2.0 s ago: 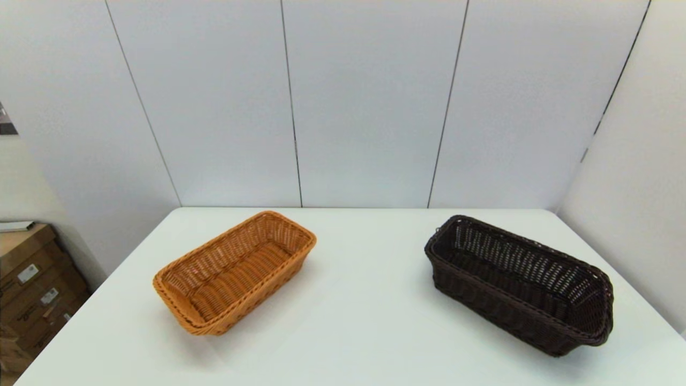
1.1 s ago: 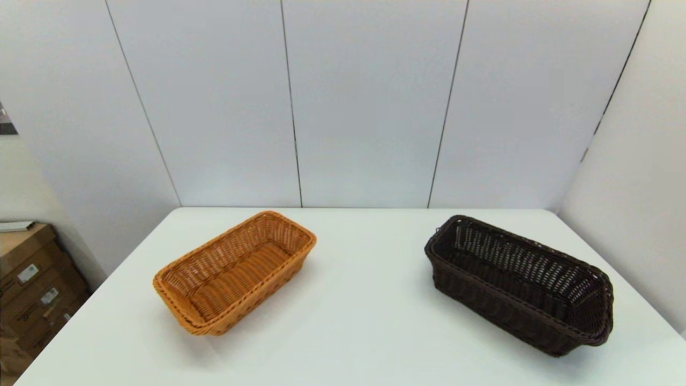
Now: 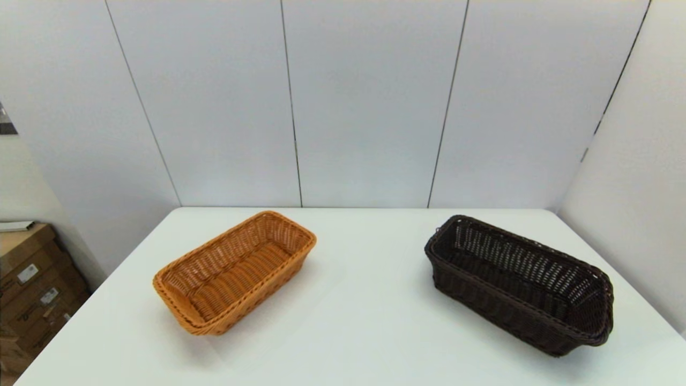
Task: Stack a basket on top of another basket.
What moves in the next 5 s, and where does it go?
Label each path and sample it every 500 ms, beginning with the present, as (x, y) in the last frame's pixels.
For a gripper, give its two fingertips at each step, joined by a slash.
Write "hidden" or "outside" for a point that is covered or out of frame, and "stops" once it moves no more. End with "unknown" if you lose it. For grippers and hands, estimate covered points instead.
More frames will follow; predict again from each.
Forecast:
orange wicker basket: (236, 272) (236, 272) (236, 272) (236, 272) (236, 272) (236, 272) (236, 272) (238, 267) (240, 262) (218, 224) (237, 217)
robot's left gripper: outside (63, 251)/(136, 202) (102, 304)/(169, 256) (115, 326)/(179, 284) (136, 331)/(193, 295) (161, 327)/(210, 294) (172, 325)/(211, 298) (187, 308)/(194, 304) (178, 288)/(184, 282) (147, 256)/(154, 250) (167, 238)/(173, 233)

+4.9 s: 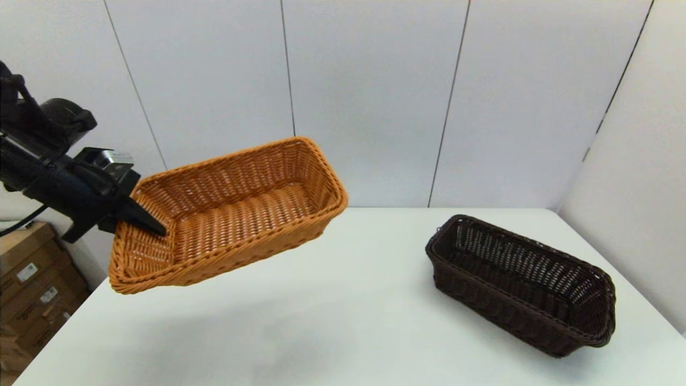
orange wicker basket: (229, 216) (287, 229) (316, 248) (330, 269) (335, 274) (337, 275) (339, 276) (339, 281) stops
robot's left gripper: (160, 239)/(166, 234) (222, 237)/(227, 234) (263, 252)/(268, 250) (275, 262)/(280, 261) (277, 271)/(282, 270) (280, 272)/(285, 270) (280, 273)/(285, 272) (278, 281)/(283, 280) (272, 284)/(288, 280) (250, 260)/(279, 250) (160, 214)/(200, 191)

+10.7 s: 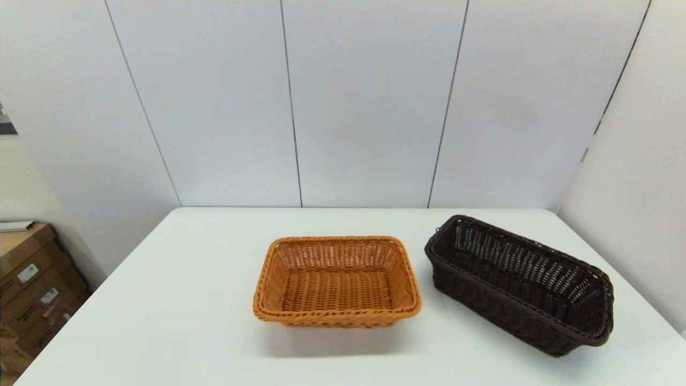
dark brown wicker basket: (520, 285) (520, 285) (520, 285) (520, 285) (520, 285) (519, 284) (531, 272) (549, 244) (544, 216) (494, 201) (428, 192)
robot's right gripper: outside (606, 279)/outside (569, 297)/(638, 339) (554, 304)/(613, 345) (559, 313)/(610, 347) (578, 325)/(585, 330) (588, 315)/(595, 320) (636, 259)/(644, 265) (641, 239)/(649, 244) (587, 236)/(594, 241) (511, 200)/(518, 203)

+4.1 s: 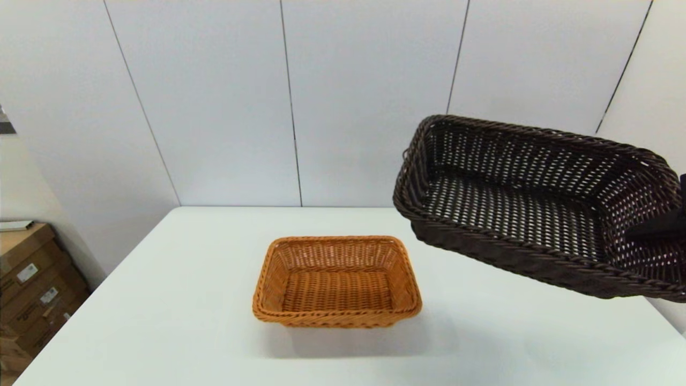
dark brown wicker basket: (542, 208) (477, 199) (411, 190) (351, 215) (333, 233) (320, 243) (323, 239) (329, 245) (329, 253) stops
robot's right gripper: (630, 239)/(637, 245) (571, 230)/(578, 235) (492, 202)/(499, 205) (432, 222)/(440, 225) (400, 234)/(407, 236) (388, 225)/(394, 227) (389, 228)/(395, 230) (396, 233)/(402, 236) (394, 242)/(401, 244) (393, 249)/(399, 250) (396, 244)/(402, 246)

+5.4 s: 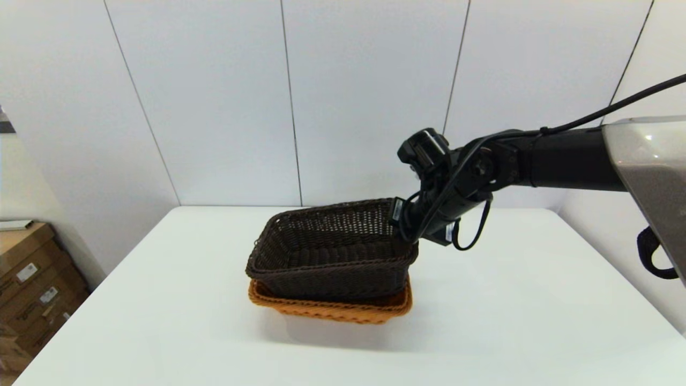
robot's right gripper: (397, 238)/(403, 240) (392, 235)/(398, 237) (388, 230)/(393, 233) (389, 236)/(394, 238) (390, 241)/(395, 243) (391, 244)/(398, 247) (380, 238)/(410, 250) (396, 209)/(439, 221) (536, 197)/(601, 183) outside outside

